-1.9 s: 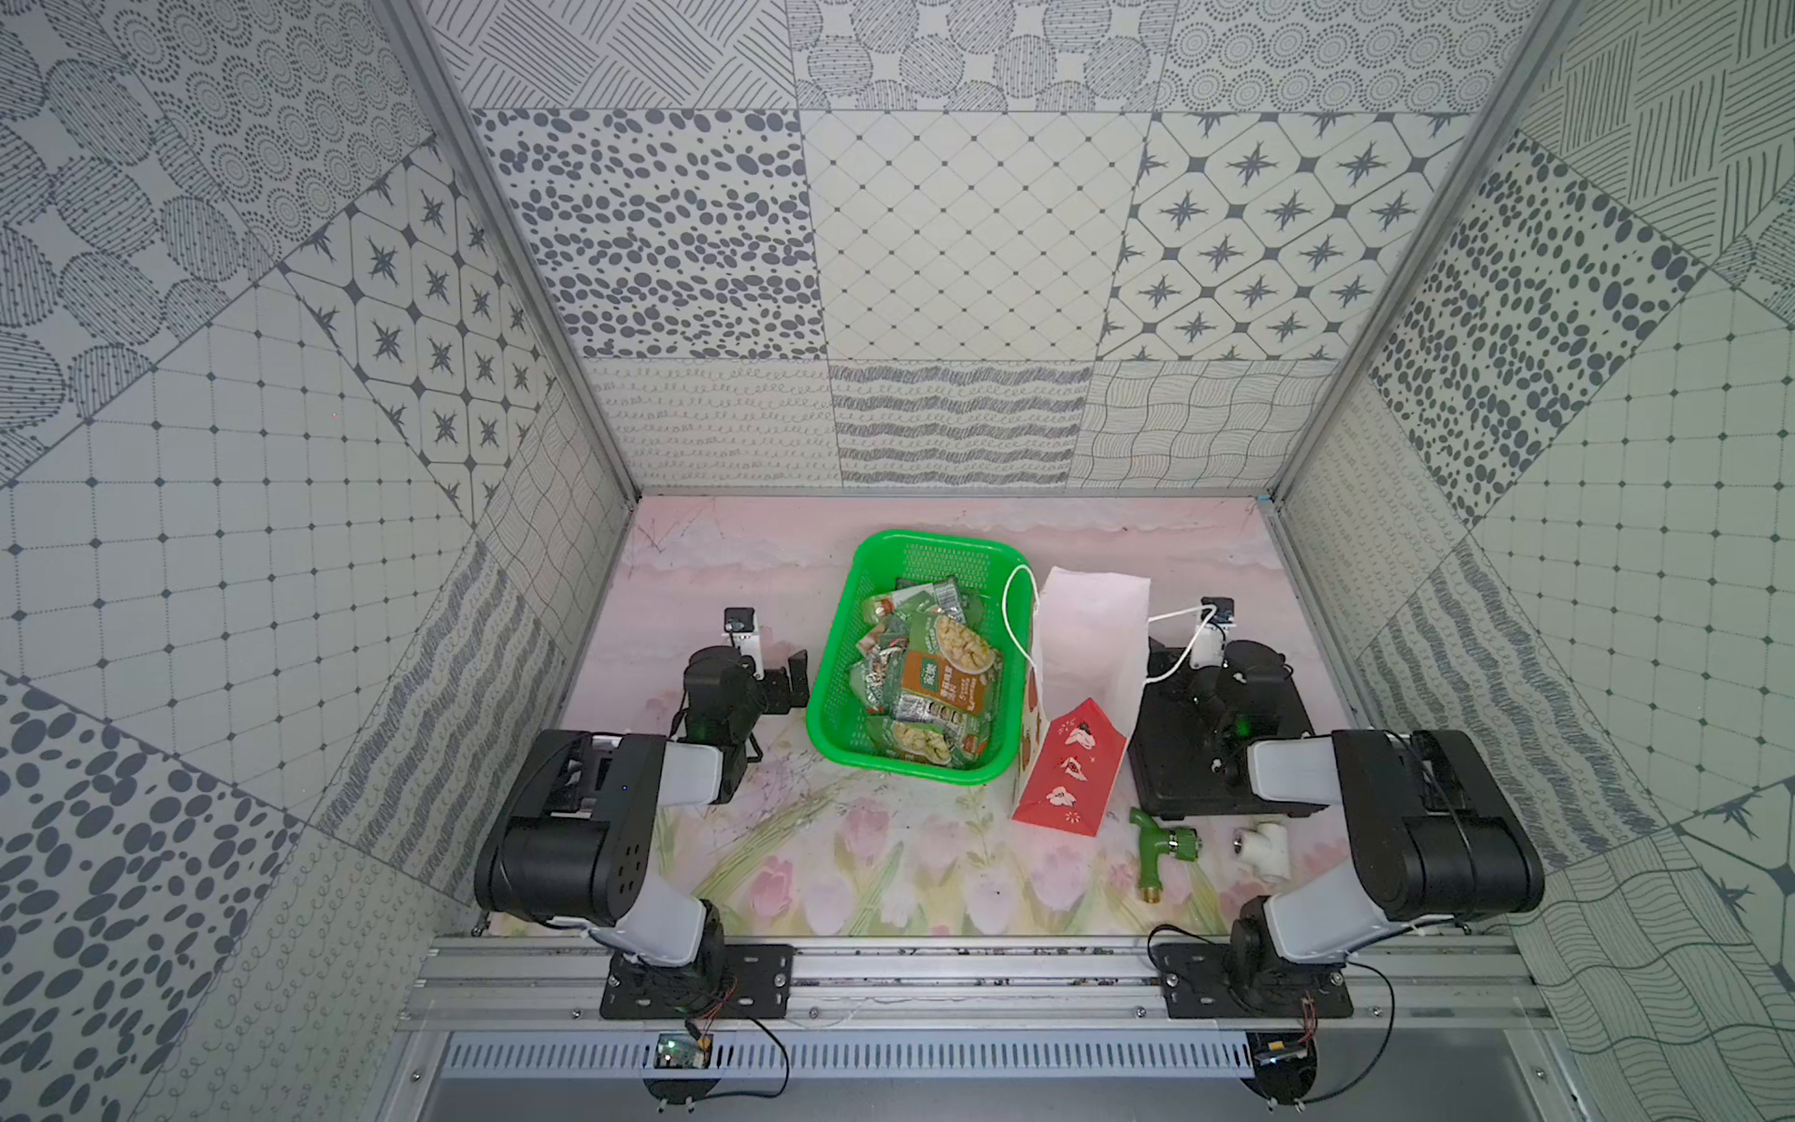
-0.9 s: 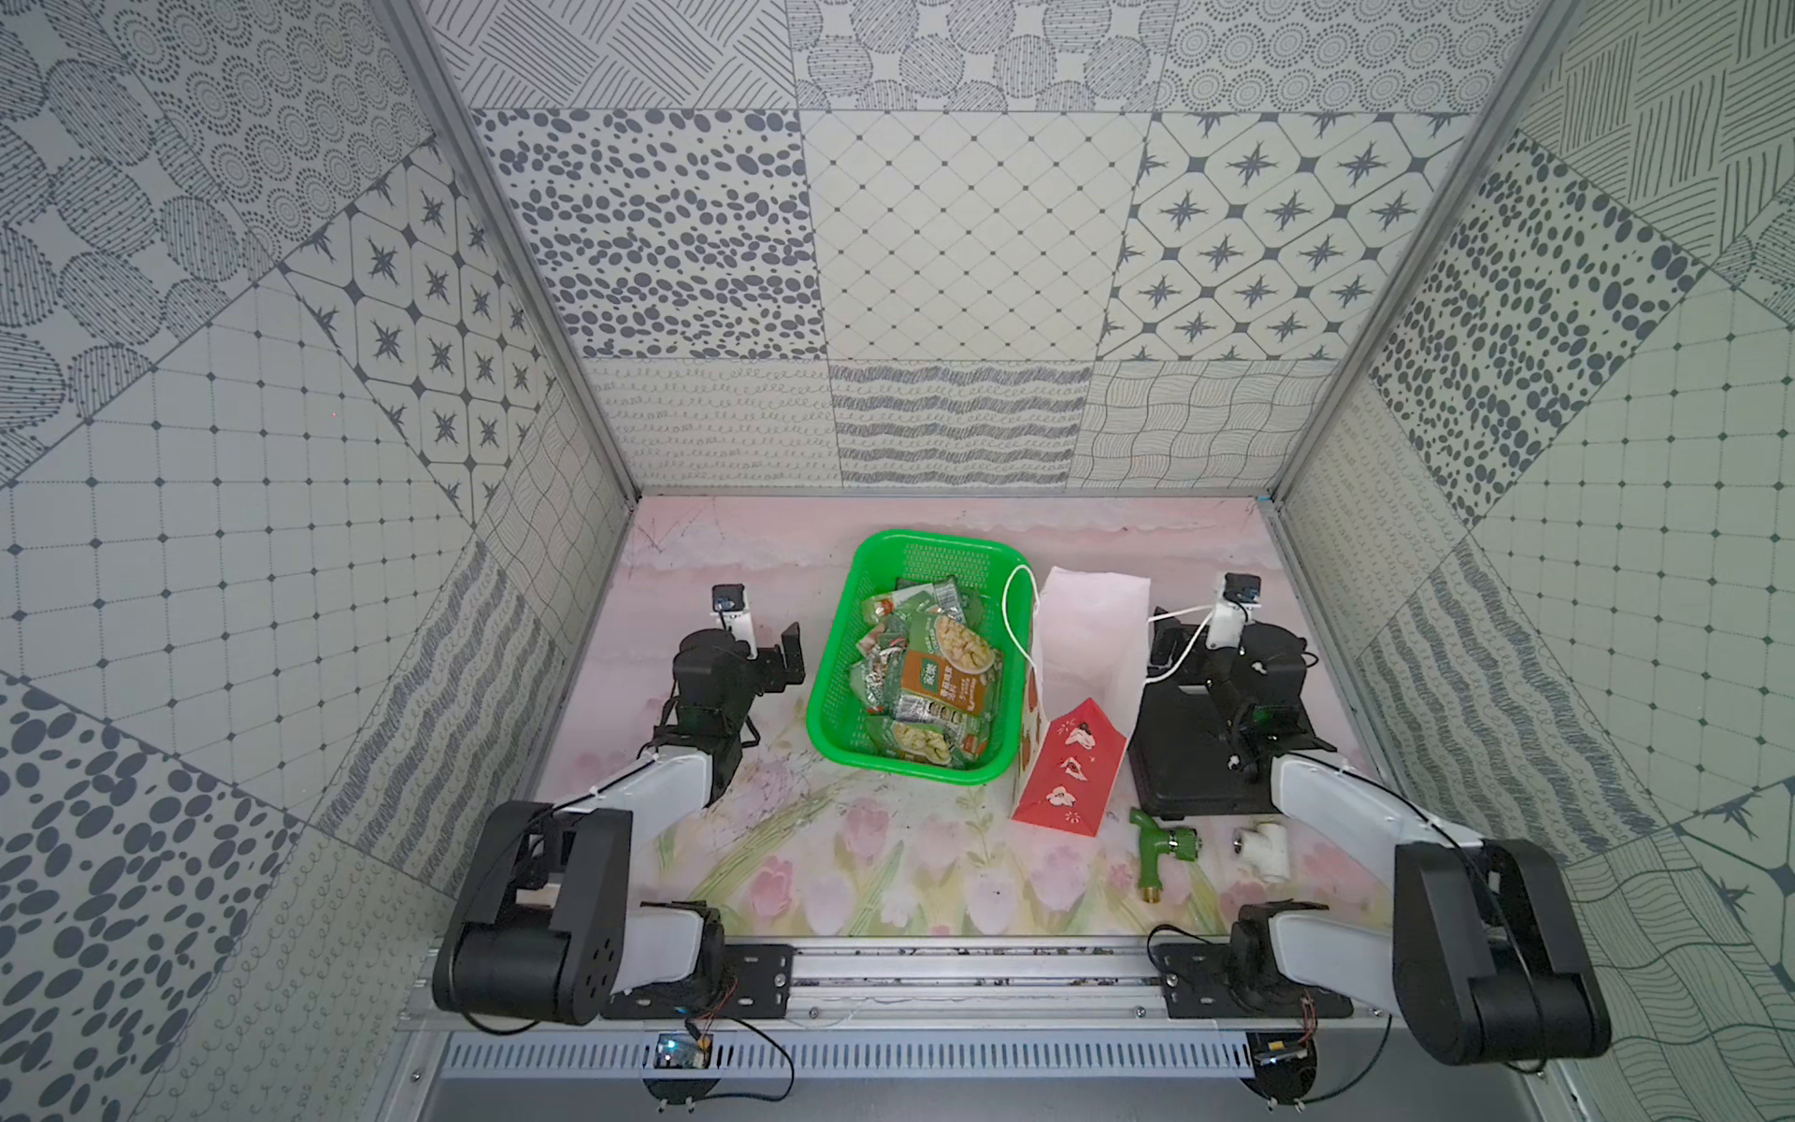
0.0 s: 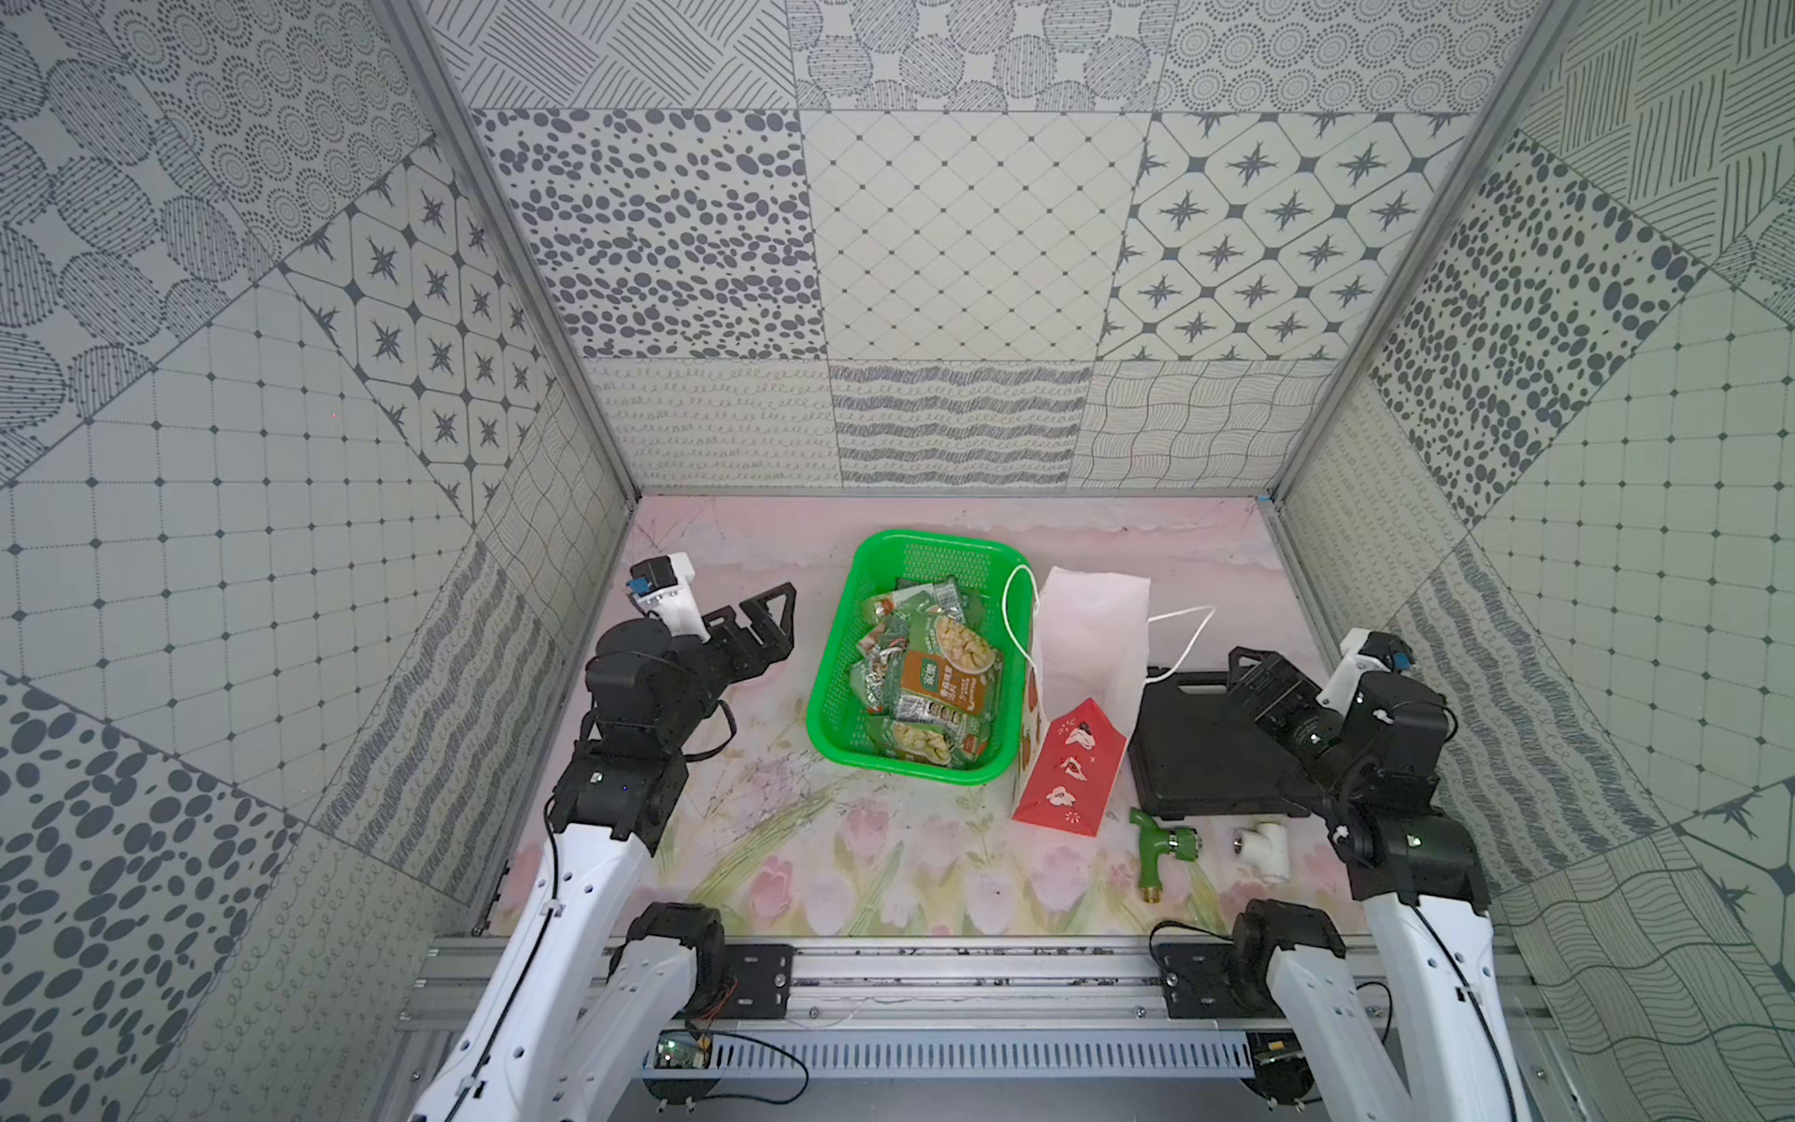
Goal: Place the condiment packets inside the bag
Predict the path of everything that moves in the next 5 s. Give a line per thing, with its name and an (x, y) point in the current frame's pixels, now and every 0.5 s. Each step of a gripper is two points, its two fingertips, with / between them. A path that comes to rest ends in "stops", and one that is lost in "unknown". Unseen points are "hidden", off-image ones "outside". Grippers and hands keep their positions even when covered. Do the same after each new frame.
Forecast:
red and white paper bag: (1083, 696) (1083, 696) (1083, 696) (1083, 696) (1108, 701) (1108, 701) (1108, 701) (1108, 701) (1108, 701) (1106, 663) (1094, 603)
yellow and green condiment packet: (951, 640) (951, 640) (951, 640) (951, 640) (931, 620) (909, 626) stops
robot's left gripper: (734, 610)/(790, 588) (765, 617)/(809, 585) (793, 634)/(838, 603) (823, 654)/(855, 640) (824, 656)/(832, 654) (771, 663)/(815, 648) (815, 604)/(885, 585) (957, 613)/(1013, 612) (1027, 624)/(1069, 627) (1031, 558)/(1034, 559) (991, 484)/(993, 484)
robot's right gripper: (1231, 651)/(1285, 696) (1250, 635)/(1294, 675) (1254, 616)/(1298, 653) (1230, 613)/(1270, 647) (1225, 607)/(1264, 640) (1210, 603)/(1247, 634) (1159, 616)/(1209, 638) (1200, 603)/(1243, 620) (1202, 604)/(1220, 610) (1213, 566)/(1215, 567) (1215, 512)/(1218, 513)

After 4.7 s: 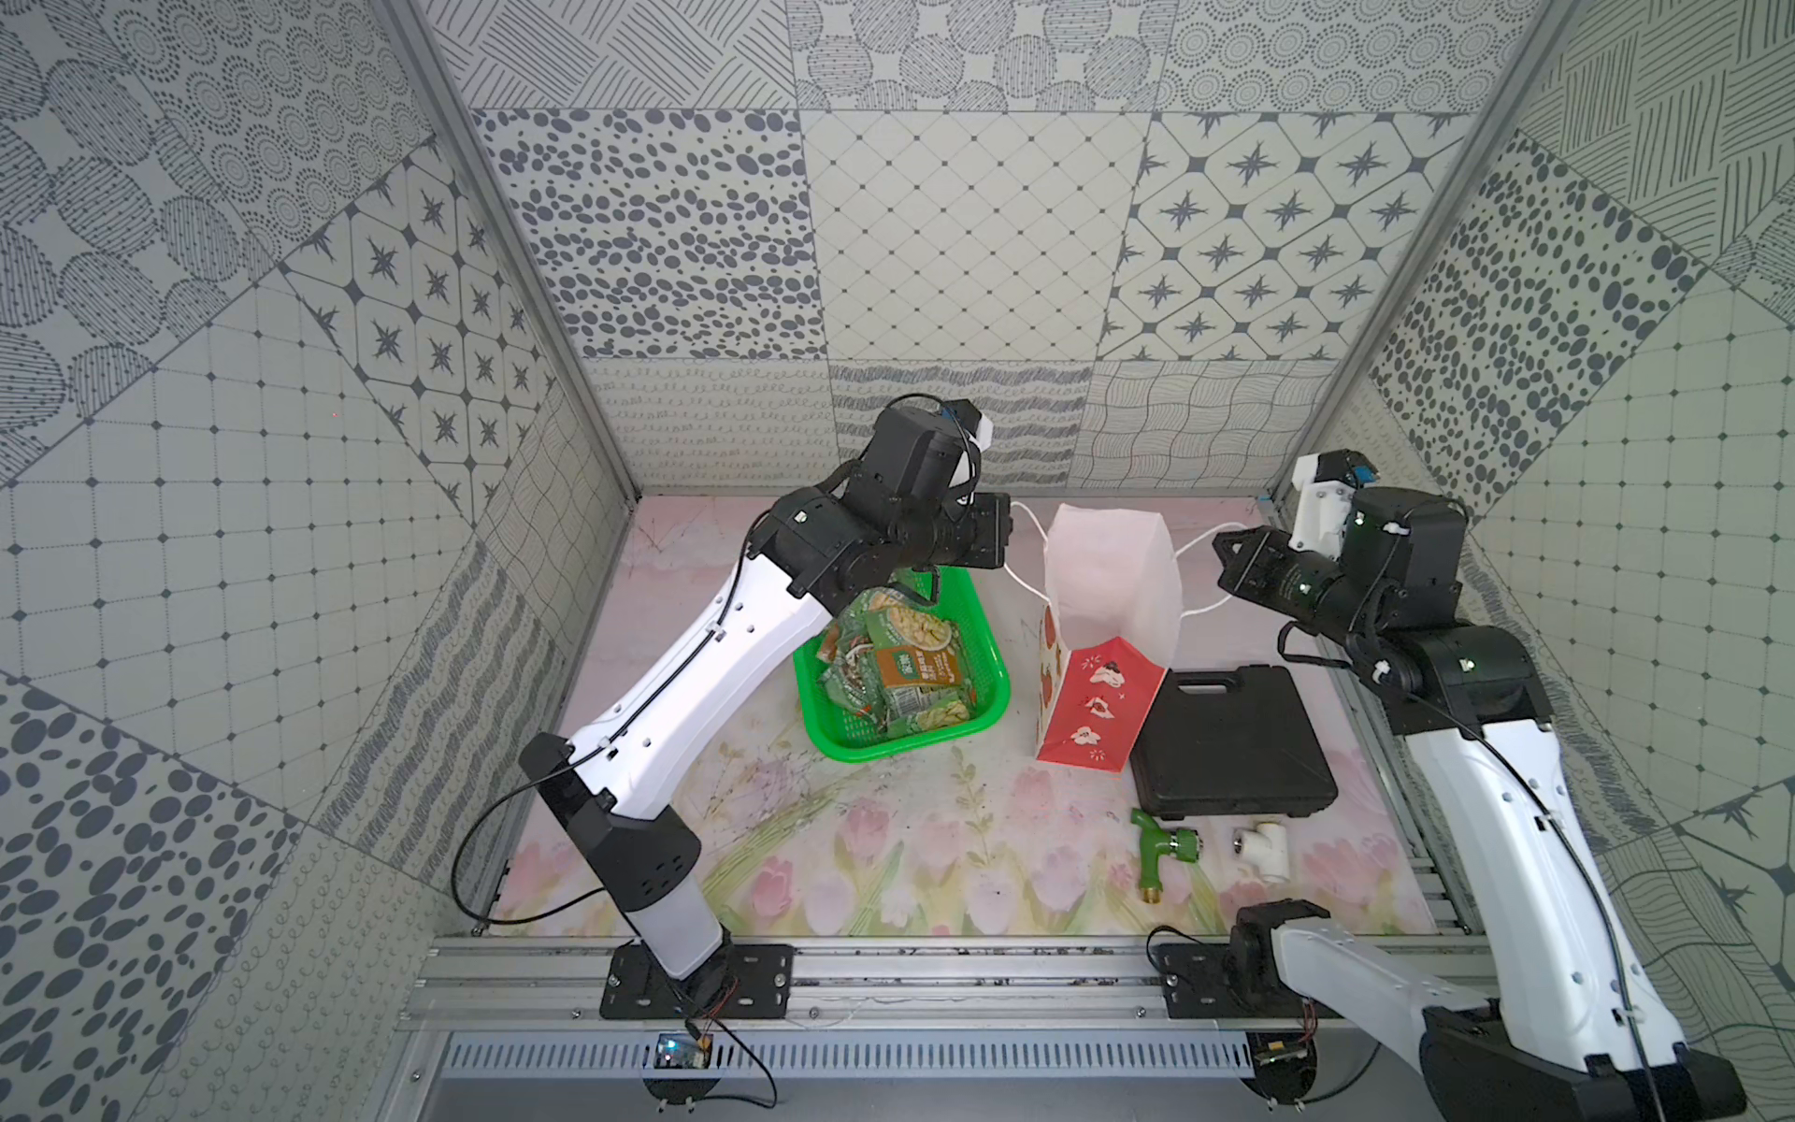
red and white paper bag: (1105, 637) (1086, 581) (1075, 573) stops
robot's left gripper: (1009, 526)/(1011, 526) (978, 468)/(980, 468) (956, 474)/(958, 474) (945, 497)/(947, 497) (943, 531)/(950, 530) (948, 514)/(984, 505) (932, 501)/(990, 485) (880, 573)/(945, 558) (880, 686)/(931, 678) (902, 726)/(943, 727) (882, 712)/(933, 716)
robot's right gripper: (1216, 539)/(1219, 540) (1215, 505)/(1217, 506) (1200, 497)/(1202, 498) (1180, 524)/(1182, 525) (1172, 535)/(1179, 541) (1169, 504)/(1185, 519) (1174, 468)/(1205, 502) (1197, 523)/(1232, 551) (1187, 622)/(1229, 646) stops

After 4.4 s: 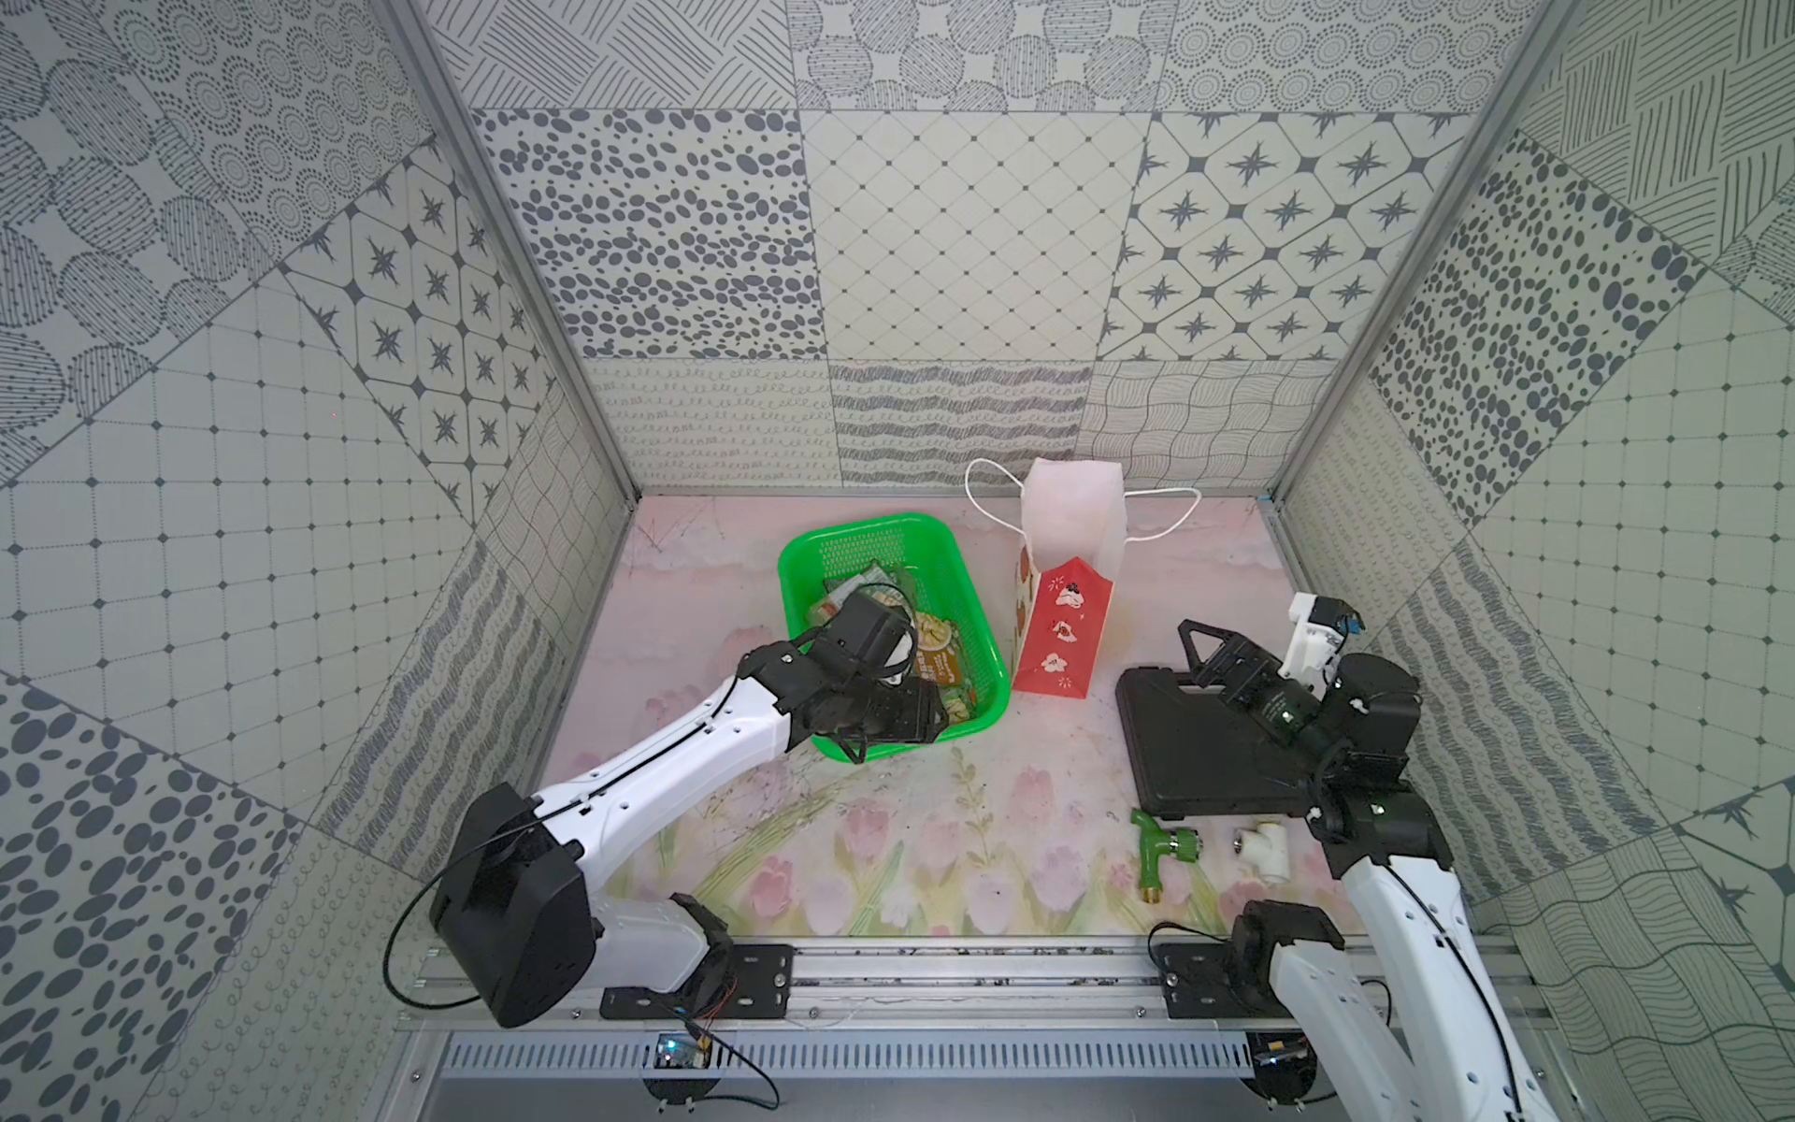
orange and green condiment packet: (926, 704) (926, 704) (926, 704) (932, 689) (941, 659) (1003, 580) (1081, 516) (1097, 520) (1094, 530) hidden hidden
robot's left gripper: (904, 722)/(946, 722) (891, 718)/(936, 721) (882, 716)/(930, 722) (916, 702)/(918, 703) (939, 634)/(941, 635) (991, 540)/(993, 541) (1083, 460)/(1085, 460) (1099, 478)/(1100, 478) (1082, 496)/(1105, 490) (1072, 506)/(1119, 499) (973, 597)/(1039, 600)

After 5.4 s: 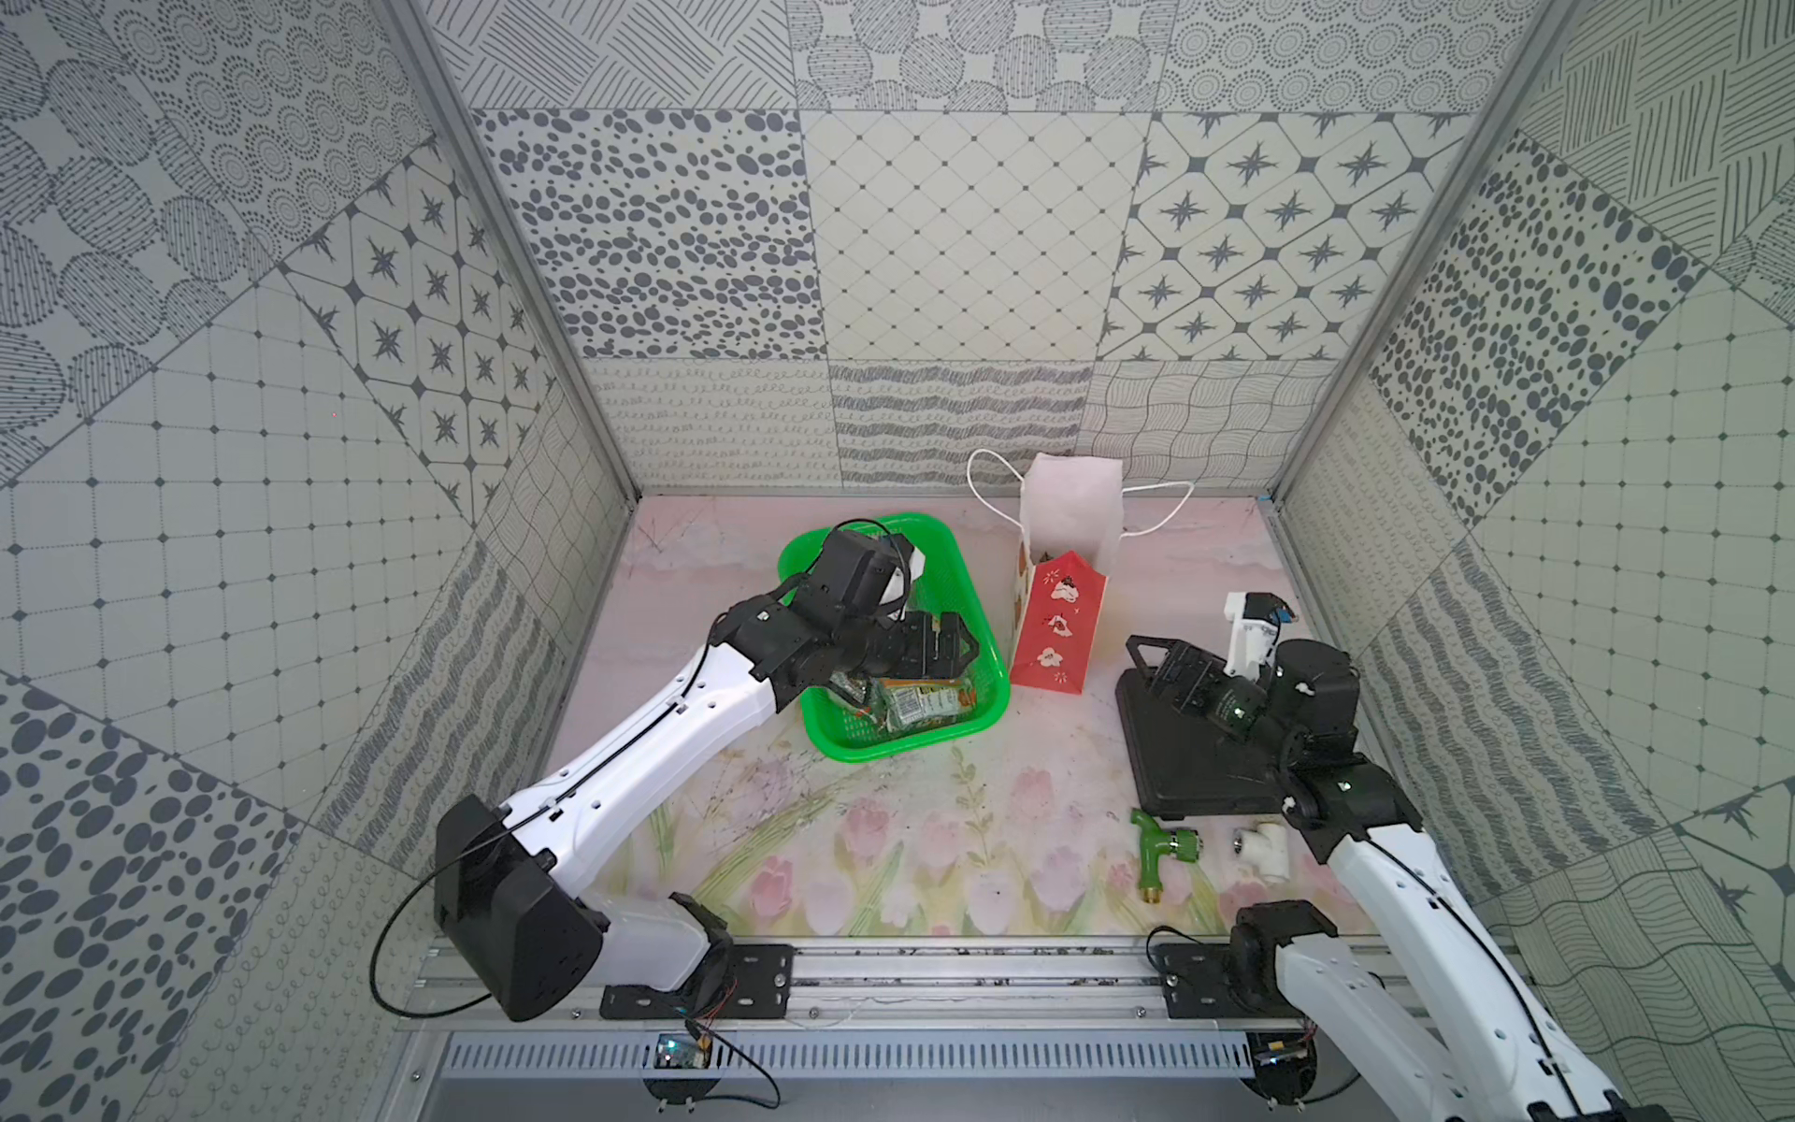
yellow and green condiment packet: hidden (909, 626) (909, 626) (909, 626) (911, 623) (914, 618) hidden hidden hidden hidden (1079, 512)
robot's left gripper: (909, 652)/(977, 650) (892, 702)/(950, 675) (901, 706)/(946, 665) (909, 662)/(942, 624) (924, 623)/(937, 610) (933, 611)/(935, 610) (927, 584)/(929, 584) (947, 513)/(950, 514) (1002, 460)/(1005, 461) (1069, 450)/(1072, 450) (1108, 486)/(1111, 487)

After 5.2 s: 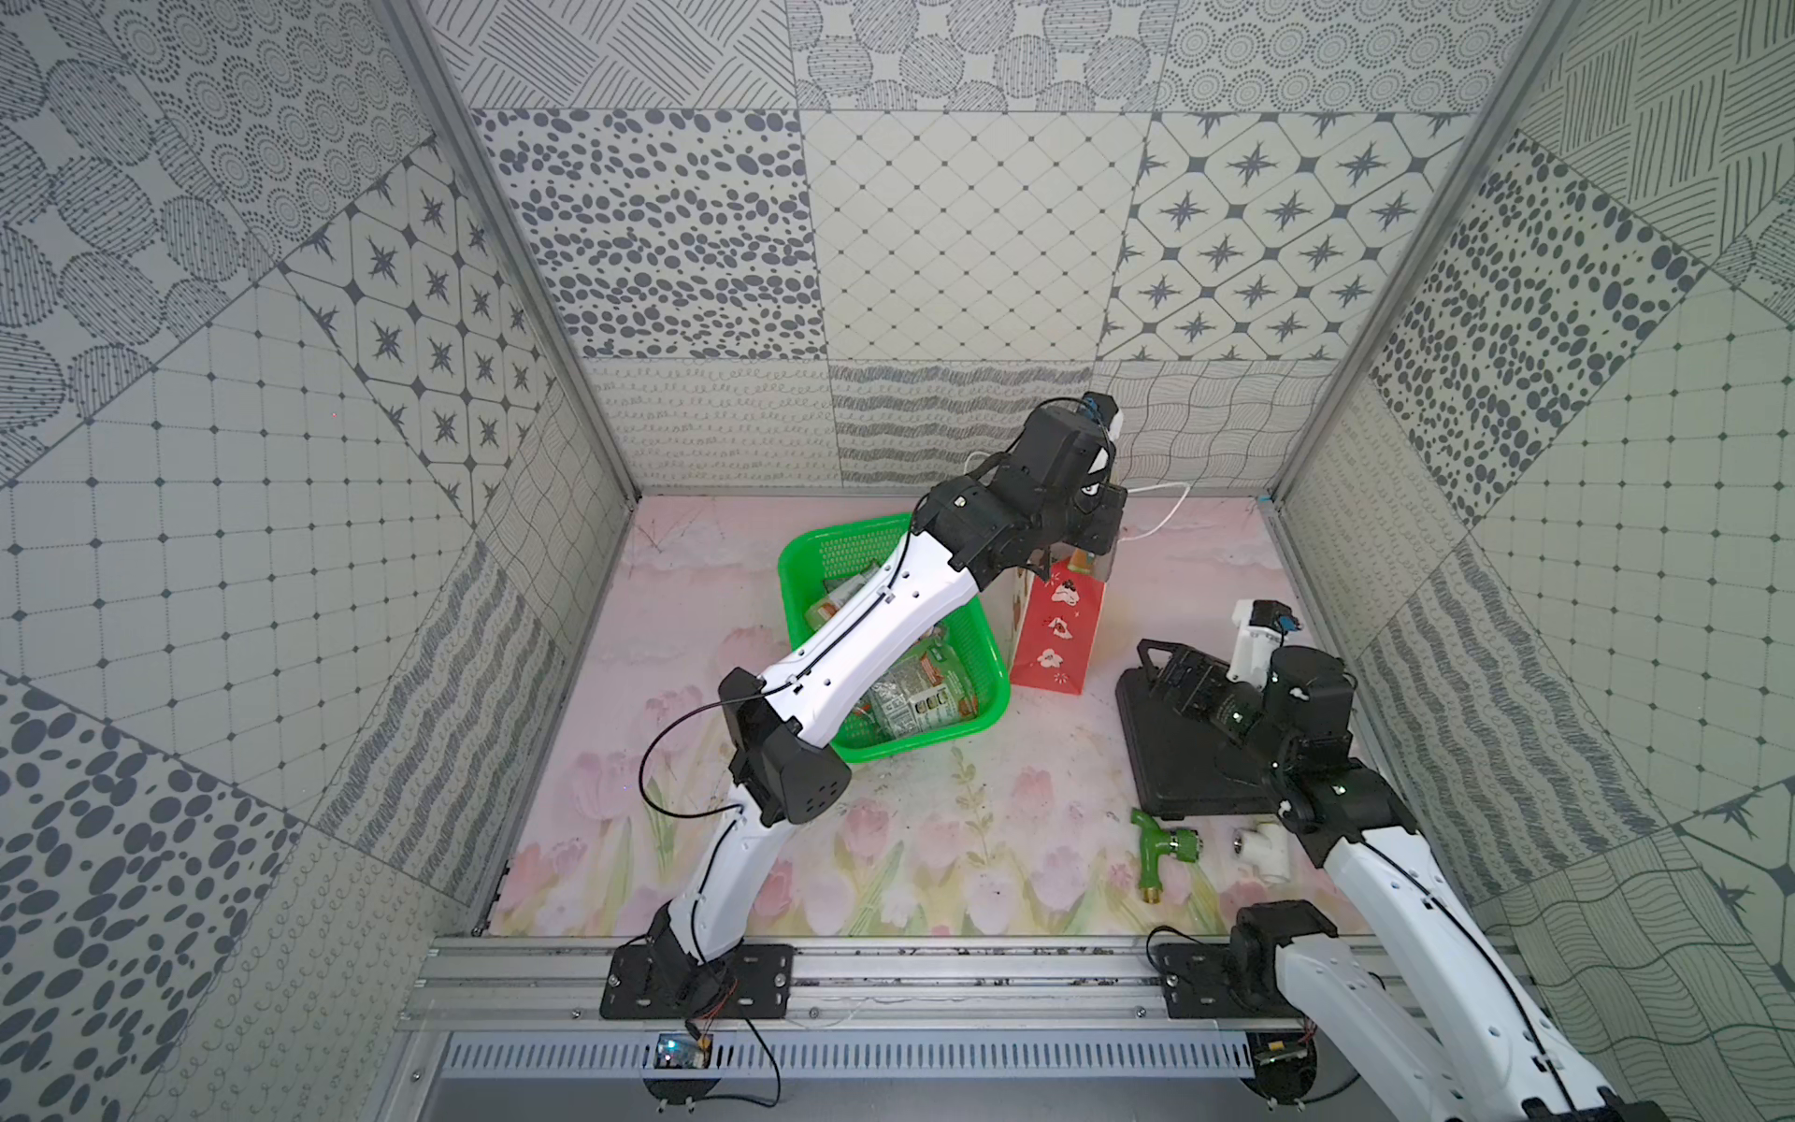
condiment packet with white label: (917, 690) (917, 690) (917, 690) (917, 690) (918, 690) (924, 690) (931, 684) (942, 654) (928, 583) (959, 505) (999, 506)
robot's left gripper: (1110, 501)/(1112, 501) (1083, 487)/(1139, 502) (978, 578)/(1055, 602) (871, 668)/(938, 669) (853, 695)/(895, 681) (884, 684)/(908, 673) (928, 683)/(939, 678) (947, 654)/(951, 654) (921, 589)/(926, 588) (949, 514)/(954, 513) (1013, 473)/(1018, 471)

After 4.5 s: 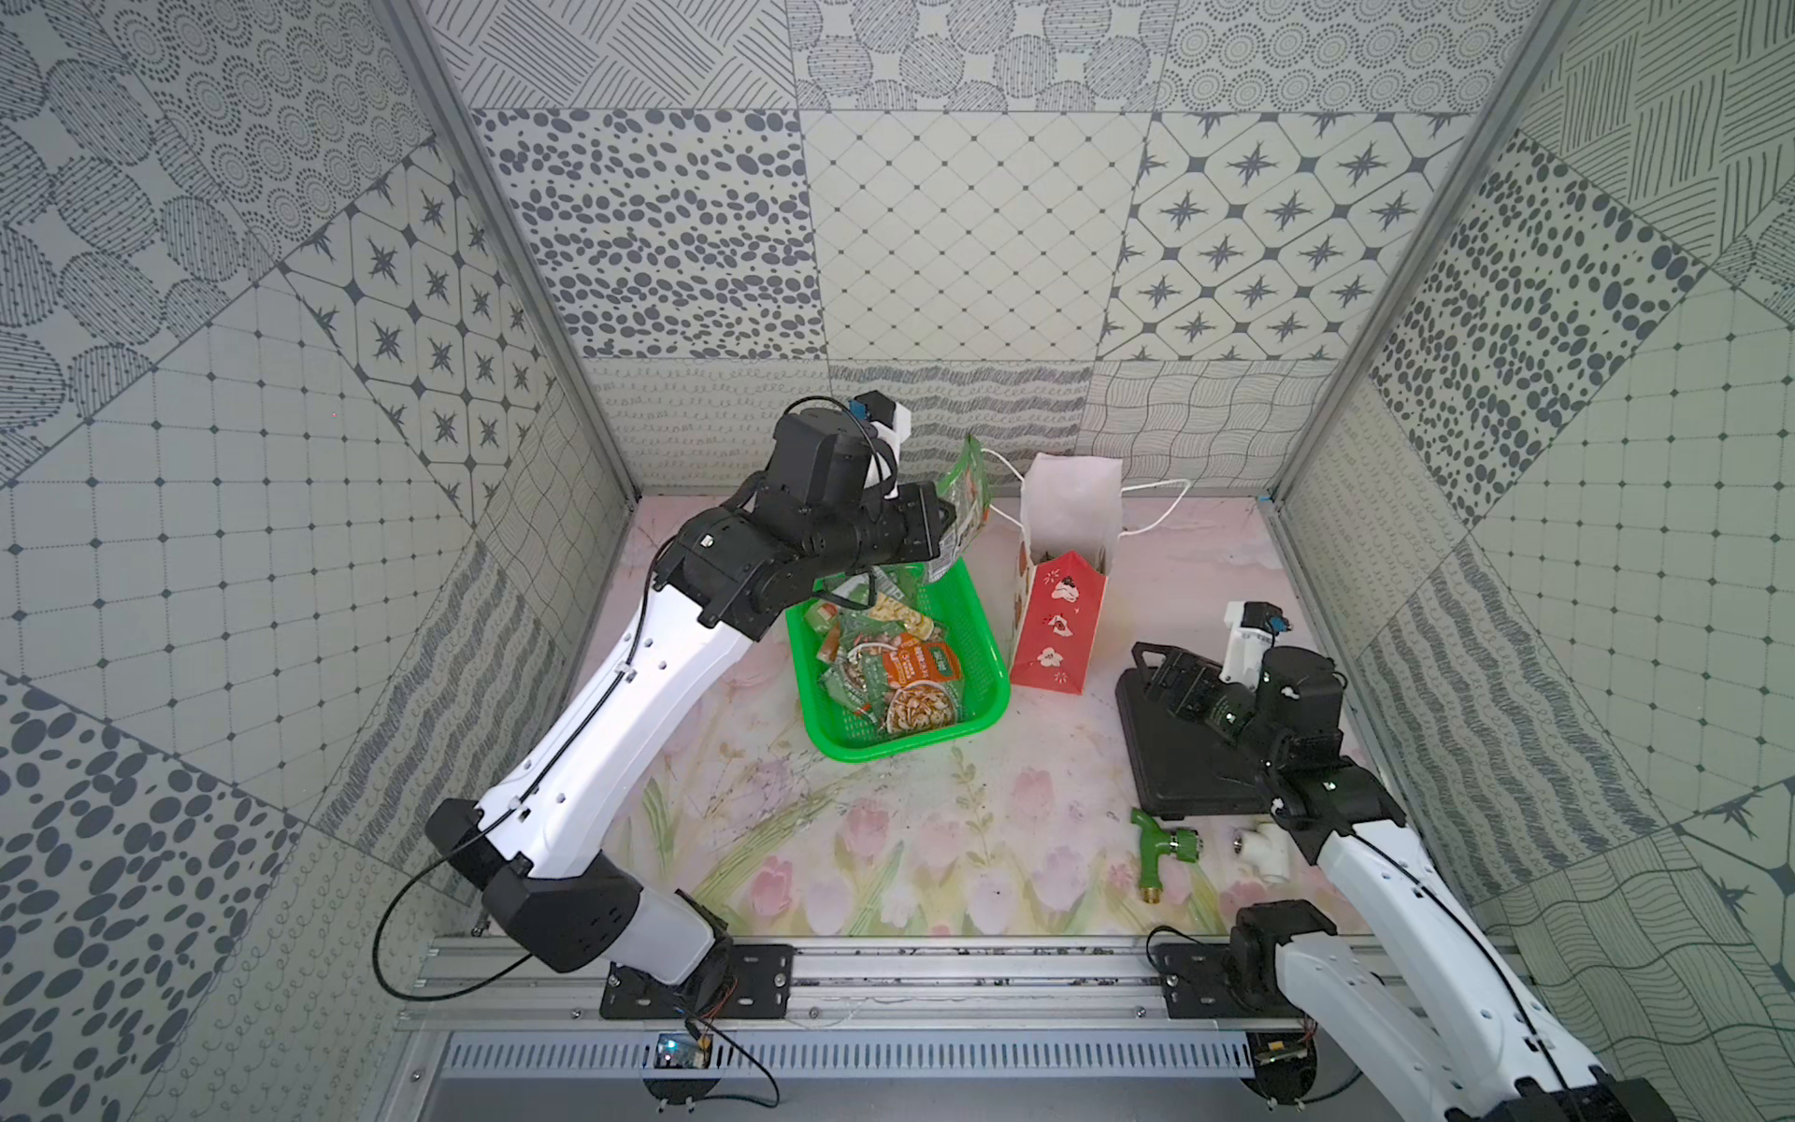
condiment packet with white label: (959, 505) (999, 506) (1040, 507) (1080, 508) hidden hidden hidden hidden hidden hidden hidden
robot's left gripper: (949, 514)/(954, 513) (1013, 473)/(1018, 471) (1066, 473)/(1071, 471) (1080, 508)/(1085, 506) (1064, 523)/(1107, 510) (940, 618)/(1012, 614) (826, 703)/(895, 694) (766, 723)/(828, 692) (743, 733)/(795, 687) stops
robot's right gripper: (1134, 648)/(1186, 667) (1134, 649)/(1186, 668) (1133, 650)/(1185, 669) (1130, 651)/(1182, 669) (1127, 652)/(1179, 669) (1095, 665)/(1149, 673) (1013, 717)/(1074, 697) (924, 692)/(990, 669) (864, 672)/(935, 656) (850, 673)/(914, 656) (884, 671)/(933, 658)

